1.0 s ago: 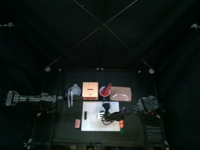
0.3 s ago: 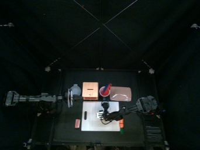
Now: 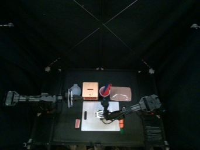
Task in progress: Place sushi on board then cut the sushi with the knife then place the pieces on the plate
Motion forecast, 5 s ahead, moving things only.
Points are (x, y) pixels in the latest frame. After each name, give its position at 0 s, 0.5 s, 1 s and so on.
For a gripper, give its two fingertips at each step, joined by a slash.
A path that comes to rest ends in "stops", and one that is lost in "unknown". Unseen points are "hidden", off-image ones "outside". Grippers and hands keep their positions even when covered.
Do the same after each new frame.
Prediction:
robot's right gripper: (98, 115)/(104, 114) (101, 111)/(106, 108) (109, 97)/(114, 93) (113, 87)/(116, 83) (110, 85)/(112, 80) (109, 85)/(111, 81) (108, 88)/(110, 83) (107, 90)/(109, 86) (108, 91)/(109, 86) stops

